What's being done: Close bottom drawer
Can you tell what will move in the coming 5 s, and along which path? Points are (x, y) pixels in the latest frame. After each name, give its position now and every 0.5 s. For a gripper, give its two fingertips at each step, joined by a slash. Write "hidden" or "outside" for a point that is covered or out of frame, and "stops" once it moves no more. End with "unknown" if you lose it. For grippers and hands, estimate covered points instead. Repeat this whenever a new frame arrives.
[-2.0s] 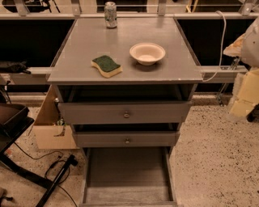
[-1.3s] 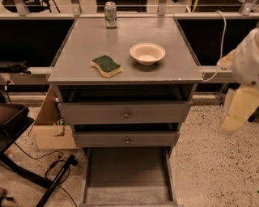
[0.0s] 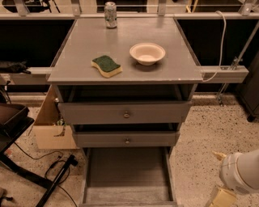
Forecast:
robot gripper: (213, 153)/(210, 205) (200, 167)/(197, 205) (186, 181)/(185, 205) (177, 192)/(176, 205) (175, 198)/(175, 205) (174, 204)/(174, 205) outside outside outside outside outside

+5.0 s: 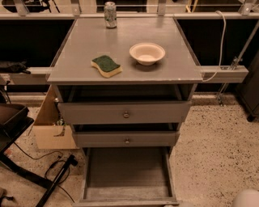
grey wooden drawer: (128, 178) (128, 176) (127, 173) (128, 170) (128, 168) (128, 167) (127, 165) (127, 163) (127, 161) (127, 158) (127, 156)
robot gripper: outside outside (151, 203)/(152, 205) (152, 198)/(152, 201) (152, 194)/(152, 197) (147, 193)/(147, 195) (146, 190)/(146, 192) (145, 186)/(145, 189) (145, 182)/(145, 185) (145, 178)/(145, 181) (146, 173)/(146, 176)

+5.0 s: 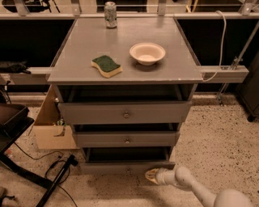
grey wooden drawer: (127, 156) (127, 155) (127, 154) (127, 152) stops
robot gripper: (146, 173)/(146, 176) (147, 171)/(147, 174) (148, 168)/(148, 172) (150, 165)/(148, 173) (152, 161)/(148, 178) (152, 160)/(148, 179) (150, 166)/(150, 171) (157, 155)/(156, 159) (161, 144)/(160, 148) (161, 138)/(160, 142) (165, 143)/(164, 146)

